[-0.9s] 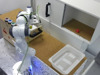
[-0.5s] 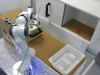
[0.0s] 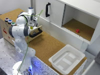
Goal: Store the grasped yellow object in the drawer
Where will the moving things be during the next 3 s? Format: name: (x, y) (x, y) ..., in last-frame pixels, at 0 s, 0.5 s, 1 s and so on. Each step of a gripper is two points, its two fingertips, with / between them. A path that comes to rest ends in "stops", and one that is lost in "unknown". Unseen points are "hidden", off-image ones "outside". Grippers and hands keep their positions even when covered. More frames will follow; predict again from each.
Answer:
gripper: (33, 27)/(31, 26) (34, 27)/(32, 26) (34, 27)/(33, 26) (34, 25)/(31, 24) (33, 23)/(27, 22) (30, 21)/(25, 23) (31, 18)/(27, 21)

